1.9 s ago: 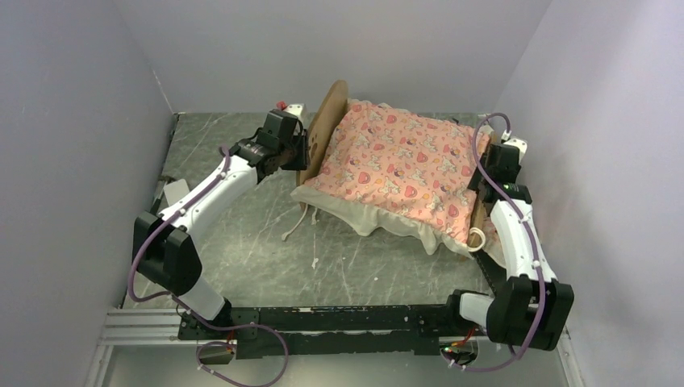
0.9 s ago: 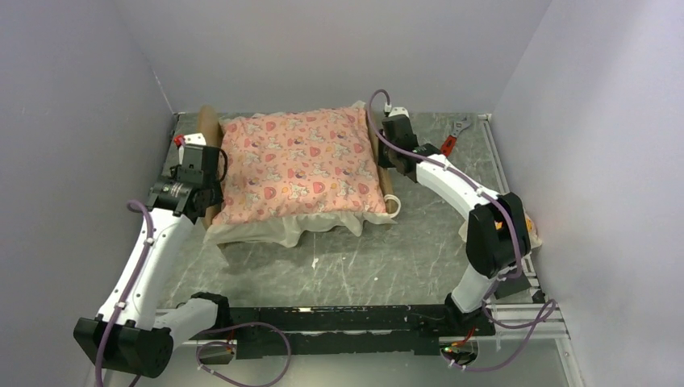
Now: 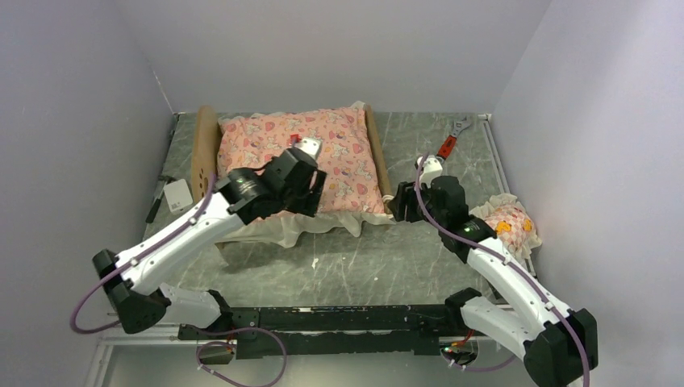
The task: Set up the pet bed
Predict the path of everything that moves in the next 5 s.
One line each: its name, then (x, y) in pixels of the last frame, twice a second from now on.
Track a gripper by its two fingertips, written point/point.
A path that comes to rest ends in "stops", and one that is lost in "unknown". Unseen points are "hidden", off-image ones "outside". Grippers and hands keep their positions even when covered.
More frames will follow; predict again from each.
robot's left gripper: (286, 194)/(313, 202) (287, 206)/(313, 212) (260, 216)/(286, 216) (262, 214)/(287, 214) (248, 205)/(276, 204) (227, 144)/(254, 139) (228, 137)/(244, 136) (221, 134)/(221, 134) (215, 126)/(232, 130) (311, 156)/(334, 165) (294, 196)/(316, 203)
robot's right gripper: (389, 203)/(405, 200) (393, 206)/(402, 204) (397, 203)/(397, 203) (416, 207)/(420, 207) (416, 214)/(429, 216) (408, 201)/(422, 202) (404, 206)/(417, 206) (403, 208)/(416, 207) (399, 211)/(412, 209) (393, 216)/(404, 214) (388, 212)/(395, 210)

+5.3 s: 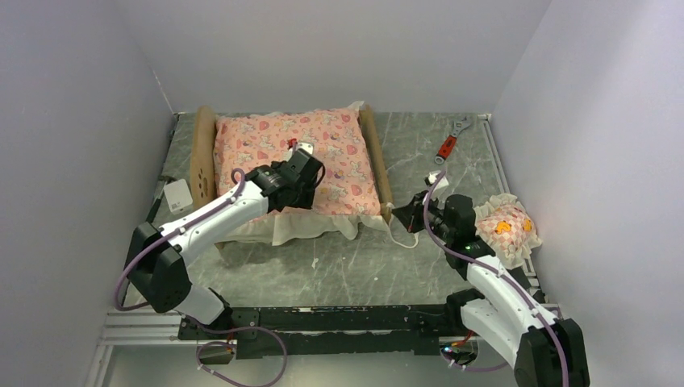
robot's left gripper: (280, 195)/(303, 200) (269, 200)/(292, 202) (267, 202)/(290, 204) (269, 202)/(292, 203) (269, 202)/(292, 203) (271, 200)/(294, 201) (270, 197)/(293, 199) (268, 197)/(292, 199) (264, 195)/(288, 200) (252, 194)/(277, 200) (234, 190)/(261, 193)
robot's right gripper: (393, 210)/(394, 210) (403, 195)/(403, 195) (402, 166)/(402, 166) (376, 150)/(376, 150) (380, 177)/(380, 177) (384, 189)/(390, 186) (387, 197)/(398, 194) (384, 182)/(388, 182) (391, 168)/(408, 166) (379, 225)/(393, 227) (367, 209)/(376, 215)

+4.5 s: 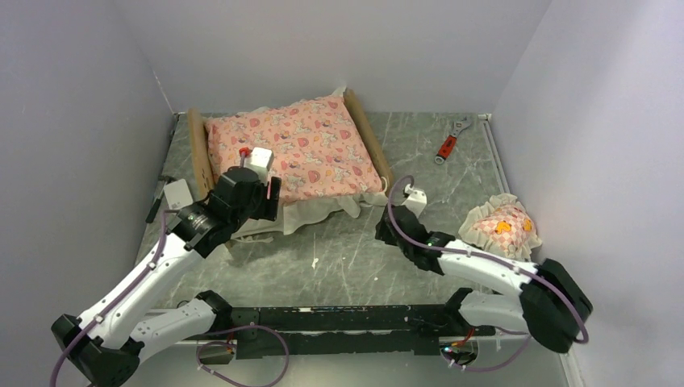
wooden pet bed frame: (287, 164) (287, 164) (287, 164) (287, 164) (287, 164) (289, 164) (293, 166) (292, 166) (281, 165) (258, 163) (258, 163)
pink patterned mattress with cream frill and ties: (291, 161) (291, 161) (291, 161) (291, 161) (291, 161) (293, 163) (296, 165) (296, 165) (285, 164) (264, 163) (264, 163)
robot's left gripper: (252, 194)/(276, 200) (234, 190)/(260, 193) (228, 190)/(254, 192) (227, 191)/(254, 194) (226, 191)/(253, 193) (226, 191)/(252, 193) (222, 191)/(248, 192) (211, 194)/(238, 192) (213, 196)/(239, 194) (263, 200)/(287, 202) (304, 222)/(327, 226)
robot's right gripper: (378, 225)/(392, 228) (367, 208)/(375, 214) (370, 198)/(376, 206) (383, 204)/(384, 206) (387, 217)/(387, 217) (383, 233)/(383, 233) (383, 236)/(396, 239) (386, 187)/(406, 188) (366, 185)/(379, 184) (355, 200)/(372, 196) (389, 220)/(402, 220)

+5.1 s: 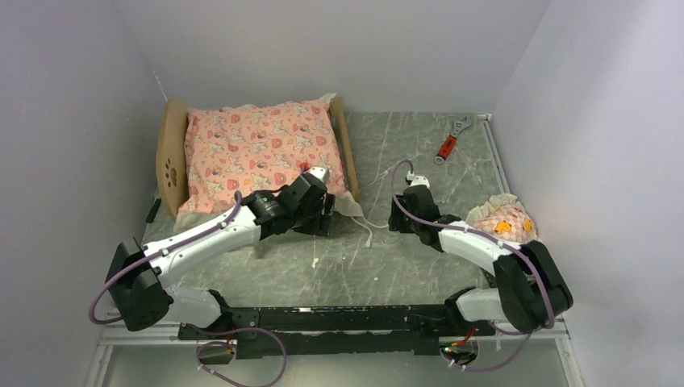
robot's left gripper: (307, 224)/(330, 228) (310, 226)/(332, 230) (301, 226)/(324, 229) (300, 229)/(322, 232) (311, 235)/(333, 237) (320, 231)/(340, 229) (326, 227)/(345, 224) (333, 223)/(352, 220) stops
robot's right gripper: (390, 221)/(403, 221) (389, 222)/(390, 222) (355, 238)/(355, 238) (366, 248)/(377, 246) (366, 242)/(375, 241) (361, 242)/(375, 241) (368, 241)/(369, 241) (364, 247)/(364, 247) (361, 255)/(361, 255) stops

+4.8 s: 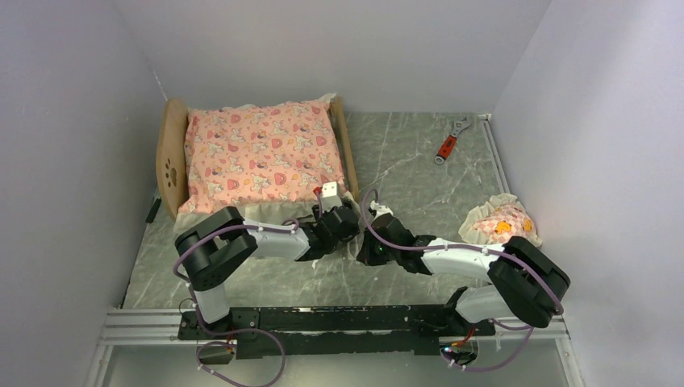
robot's left gripper: (337, 221)/(355, 219) (345, 222)/(345, 222) (341, 222)/(341, 222) (343, 222)/(343, 222) (344, 224)/(344, 224) (347, 228)/(347, 228) (347, 227)/(347, 227) (346, 228)/(346, 228) (344, 227)/(344, 227) (343, 228)/(343, 228) (346, 221)/(351, 221)
robot's right gripper: (358, 258)/(358, 258) (360, 255)/(361, 255) (358, 226)/(358, 226) (346, 219)/(346, 219) (345, 221)/(345, 221) (343, 221)/(348, 219) (349, 218)/(349, 218) (365, 231)/(372, 231) (351, 221)/(359, 221) (352, 216)/(352, 216) (354, 218)/(354, 218)

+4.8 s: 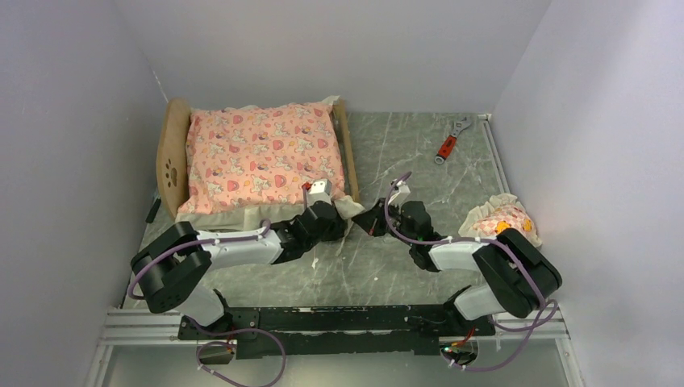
robot's right gripper: (354, 217)/(354, 217) (354, 220)/(354, 220) (354, 223)/(354, 223) (363, 221)/(372, 219) (374, 224)/(378, 225) (356, 217)/(359, 217) (366, 216)/(375, 216) (356, 239)/(372, 228) (348, 236)/(364, 225) (355, 229)/(356, 228) (352, 229)/(353, 229)

